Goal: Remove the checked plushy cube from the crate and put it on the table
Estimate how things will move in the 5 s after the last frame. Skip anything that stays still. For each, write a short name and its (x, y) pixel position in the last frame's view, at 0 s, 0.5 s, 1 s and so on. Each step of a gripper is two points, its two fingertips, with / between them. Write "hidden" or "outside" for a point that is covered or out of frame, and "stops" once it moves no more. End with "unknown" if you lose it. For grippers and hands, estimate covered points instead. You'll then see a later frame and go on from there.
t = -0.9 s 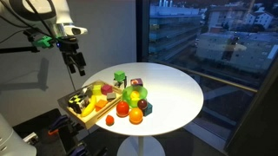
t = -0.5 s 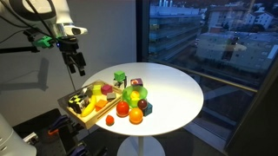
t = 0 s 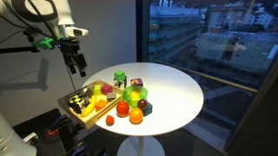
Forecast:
checked plush cube: (78, 103) (78, 103) (78, 103) (78, 103) (78, 103) (78, 103) (79, 101) (81, 95) (83, 88) (88, 77) (94, 71)
gripper: (83, 77)/(75, 74) (87, 80)/(77, 77) (87, 86)/(76, 82) (86, 93)/(75, 89) (86, 98)/(74, 94) (86, 101)/(74, 98) (85, 102)/(77, 99) (84, 98)/(83, 98) (87, 89)/(86, 89) (92, 79)/(92, 78) (98, 73)/(97, 73)

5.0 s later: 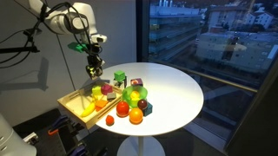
checked plush cube: (94, 71) (101, 71) (104, 73) (110, 73) stops
gripper: (98, 73)/(97, 73) (104, 72)/(103, 72) (105, 71)/(105, 71) (108, 73)/(105, 71) (107, 73)/(103, 70) (103, 73)/(99, 71) (103, 71)/(96, 70) (99, 68)/(92, 67) (95, 63)/(87, 63) (91, 58)/(79, 57) (85, 55)/(73, 54)

